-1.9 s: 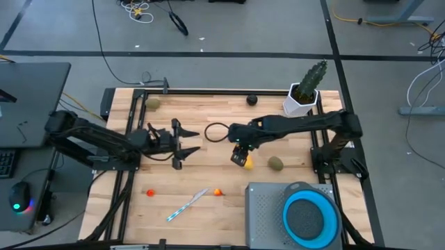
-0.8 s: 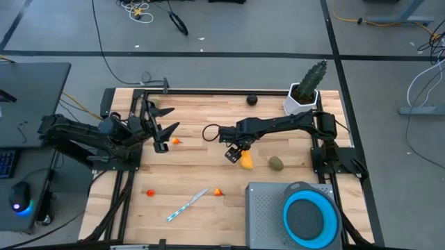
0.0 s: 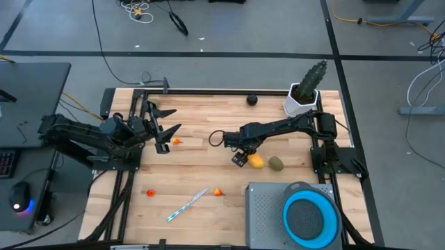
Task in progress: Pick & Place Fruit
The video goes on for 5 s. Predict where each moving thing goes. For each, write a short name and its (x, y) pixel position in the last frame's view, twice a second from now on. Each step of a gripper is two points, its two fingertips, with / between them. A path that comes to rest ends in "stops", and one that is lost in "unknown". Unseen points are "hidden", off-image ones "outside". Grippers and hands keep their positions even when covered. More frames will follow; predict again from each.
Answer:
yellow mango: (253, 158) (254, 155) (254, 151) (260, 156) (275, 173) (294, 194) (309, 212) (308, 215) stops
robot's right gripper: (245, 158)/(252, 149) (248, 158)/(254, 149) (249, 157)/(253, 150) (245, 154)/(249, 145) (263, 173)/(267, 163) (278, 197)/(281, 186) (294, 212)/(297, 201) (291, 211)/(296, 198) (294, 214)/(299, 200) (281, 195)/(284, 183) (263, 153)/(270, 142)

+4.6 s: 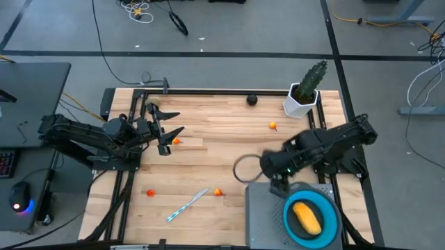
robot's right gripper: (274, 184)/(278, 172) (263, 153)/(270, 142) (249, 159)/(256, 150) (247, 151)/(254, 143) (251, 155)/(259, 146) (262, 162)/(271, 155) (269, 166)/(277, 159) (269, 166)/(277, 158) (272, 167)/(280, 158) (276, 166)/(282, 159) (278, 164)/(283, 156)

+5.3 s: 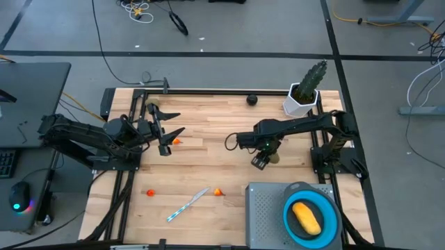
green-brown kiwi: (273, 157) (277, 161) (280, 164) (284, 168) hidden hidden (296, 203) (299, 210) stops
robot's right gripper: (268, 160)/(273, 152) (263, 158)/(268, 149) (270, 173)/(275, 164) (276, 170)/(281, 161) (286, 176)/(291, 167) (288, 195)/(291, 185) (291, 206)/(297, 193) (285, 194)/(292, 181) (264, 147)/(274, 138) (269, 154)/(277, 145) (250, 152)/(258, 143)

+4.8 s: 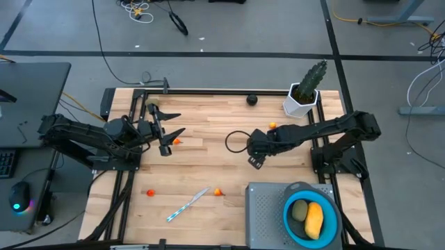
robot's right gripper: (256, 153)/(263, 145) (241, 147)/(248, 139) (248, 139)/(257, 133) (254, 134)/(263, 129) (264, 134)/(273, 130) (266, 129)/(276, 125) (265, 129)/(275, 125) (266, 130)/(276, 126) stops

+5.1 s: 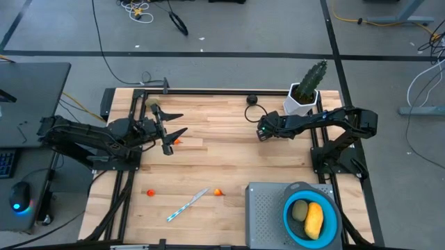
small yellow-orange fruit: hidden hidden hidden (259, 130) (261, 133) (271, 144) (283, 172) (296, 188) (298, 195) (298, 200) (296, 202)
robot's right gripper: (269, 129)/(275, 127) (270, 129)/(273, 127) (265, 129)/(269, 128) (257, 135)/(260, 133) (256, 134)/(258, 131) (272, 147)/(274, 143) (286, 178)/(285, 174) (300, 195)/(299, 191) (306, 196)/(307, 192) (306, 199)/(308, 195) (302, 200)/(303, 195)

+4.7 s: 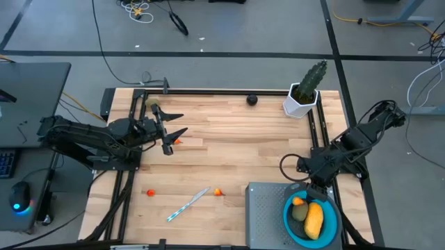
robot's right gripper: (306, 201)/(308, 196) (293, 193)/(294, 188) (264, 151)/(267, 146) (238, 134)/(242, 129) (232, 140)/(236, 134) (224, 142)/(229, 137) (214, 135)/(218, 130) (230, 113)/(238, 108) (240, 111)/(248, 106) (245, 109)/(253, 105) (246, 108)/(254, 105)

